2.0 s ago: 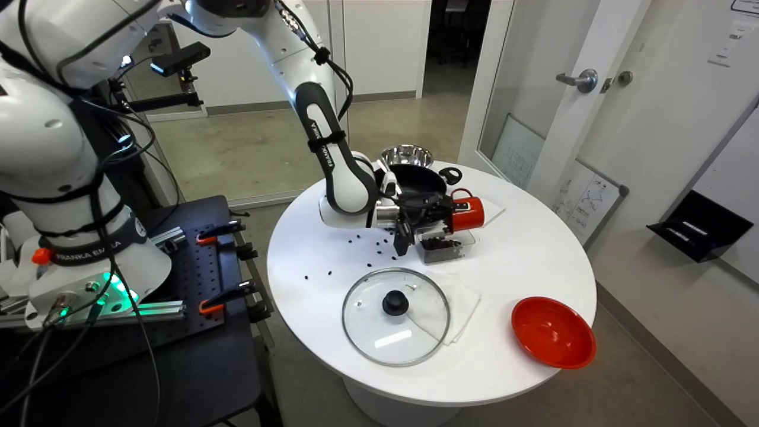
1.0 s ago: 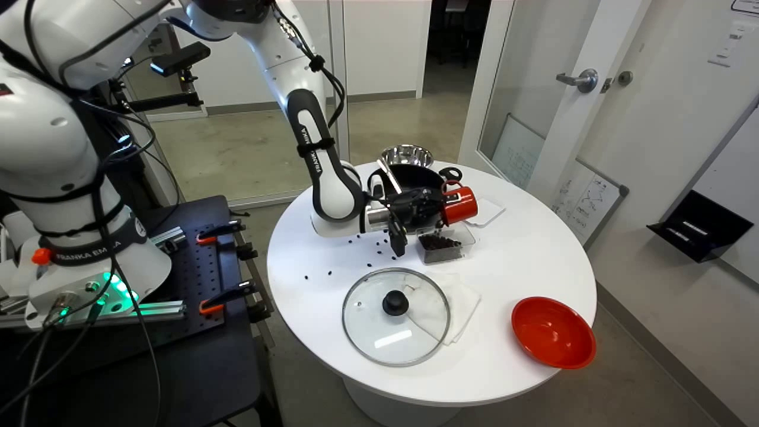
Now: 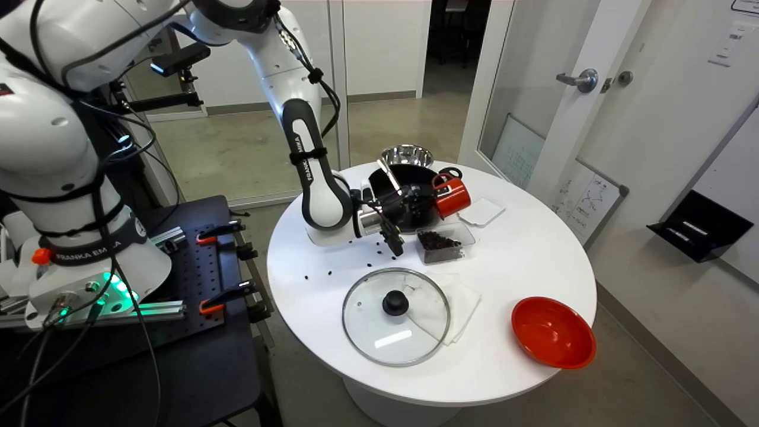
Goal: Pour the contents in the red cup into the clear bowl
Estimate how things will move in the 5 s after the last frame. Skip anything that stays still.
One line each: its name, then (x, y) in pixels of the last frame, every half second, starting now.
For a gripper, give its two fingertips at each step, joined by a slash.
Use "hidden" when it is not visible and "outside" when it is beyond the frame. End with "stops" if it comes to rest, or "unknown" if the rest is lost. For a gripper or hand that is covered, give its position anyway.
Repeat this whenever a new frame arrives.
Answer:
red cup: (451, 197) (447, 189) (450, 187) (464, 181) (454, 149) (436, 137) (415, 154) (393, 179) (376, 186) (347, 205) (318, 224)
gripper: (449, 188)/(449, 189) (443, 180)/(443, 181) (442, 175)/(443, 177) (461, 173)/(461, 175) (461, 141)/(459, 143) (434, 121)/(433, 123) (457, 152)/(453, 153) (429, 196)/(426, 196) (385, 188)/(382, 187) (359, 208)/(356, 207) (308, 247)/(307, 245)

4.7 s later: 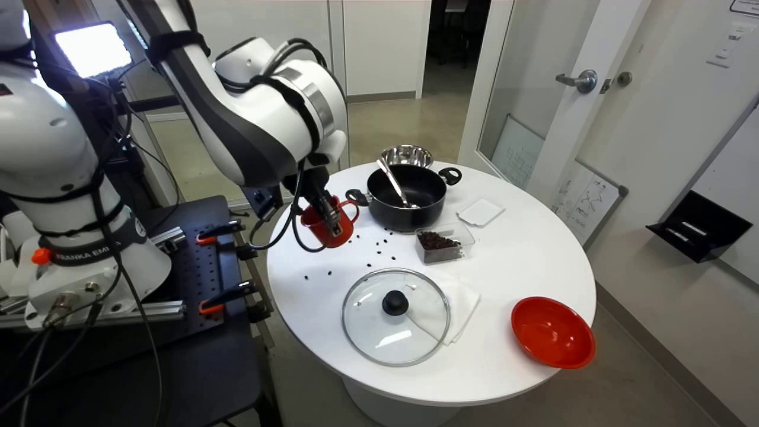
red cup: (328, 222) (308, 226) (288, 230) (293, 226) (323, 223) (324, 229) (321, 223) (319, 225) (317, 230) (324, 234) (324, 242)
gripper: (338, 231)/(337, 229) (279, 246)/(278, 243) (278, 245)/(277, 242) (299, 236)/(297, 234) (329, 232)/(327, 230) (330, 237)/(328, 236) (326, 231)/(325, 229) (324, 233)/(323, 231) (321, 239)/(320, 237) (329, 241)/(328, 239) (329, 250)/(328, 249)

